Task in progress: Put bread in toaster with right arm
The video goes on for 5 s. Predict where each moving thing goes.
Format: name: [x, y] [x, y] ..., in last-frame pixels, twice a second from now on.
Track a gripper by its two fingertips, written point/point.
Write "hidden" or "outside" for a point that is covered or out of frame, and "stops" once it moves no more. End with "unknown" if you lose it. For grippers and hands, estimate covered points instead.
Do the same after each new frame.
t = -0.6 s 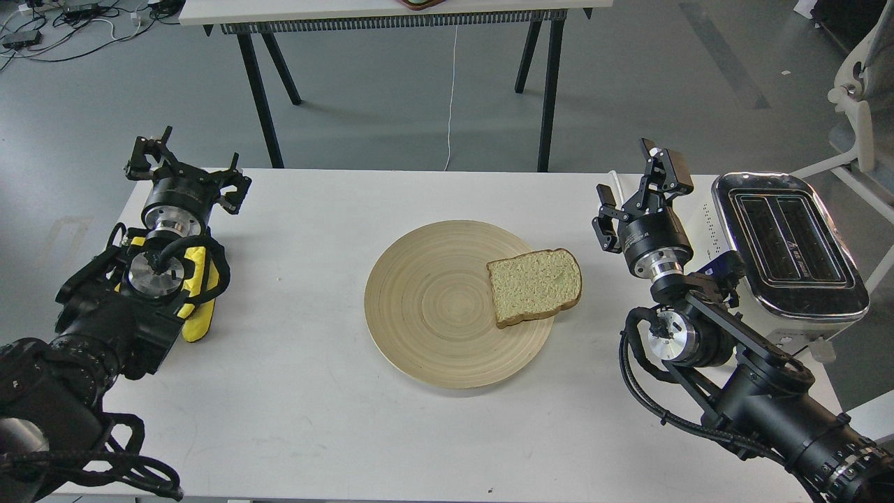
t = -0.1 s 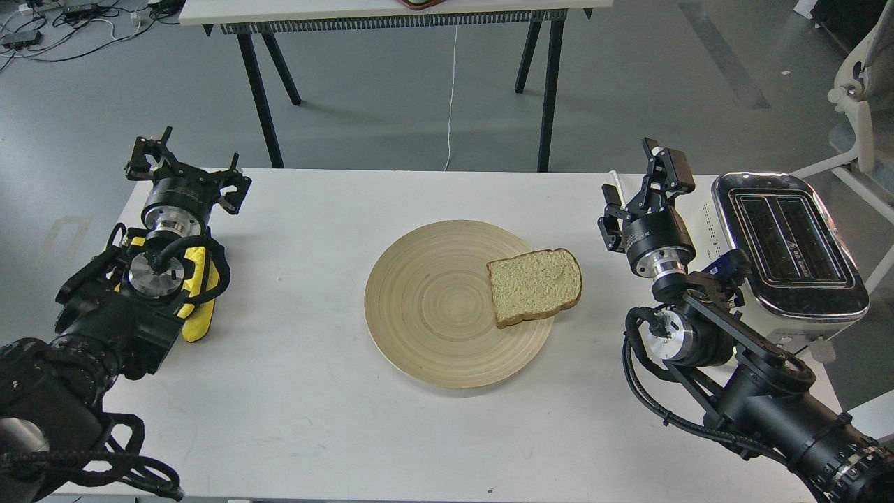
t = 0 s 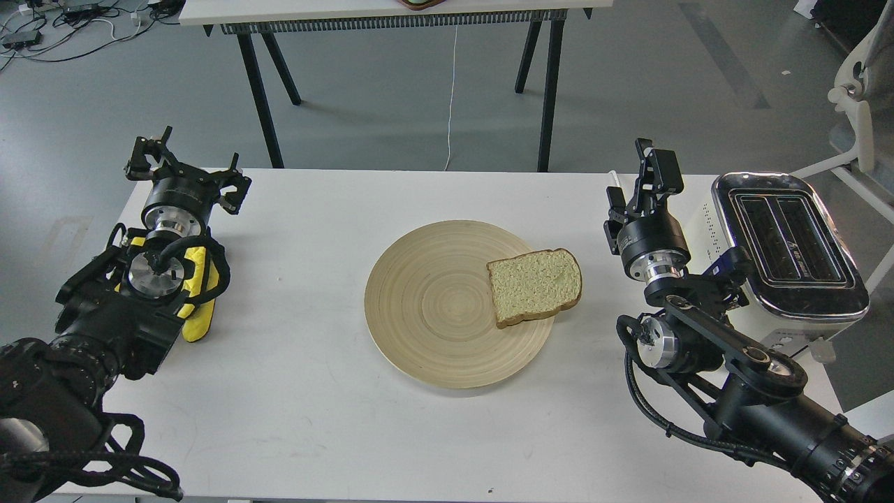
slice of bread: [535, 286] [535, 286] [535, 286] [535, 286] [535, 286] [537, 278] [678, 133] [841, 127] [837, 203] [810, 224] [777, 232]
robot's right gripper: [644, 140]/[610, 182] [610, 178]/[604, 218] [626, 217]/[630, 253] [595, 250]/[603, 283] [562, 272]/[567, 286] [566, 273]/[566, 275] [700, 138]/[700, 138] outside [886, 192]/[887, 192] [867, 196]/[877, 211] [849, 177]/[867, 210]

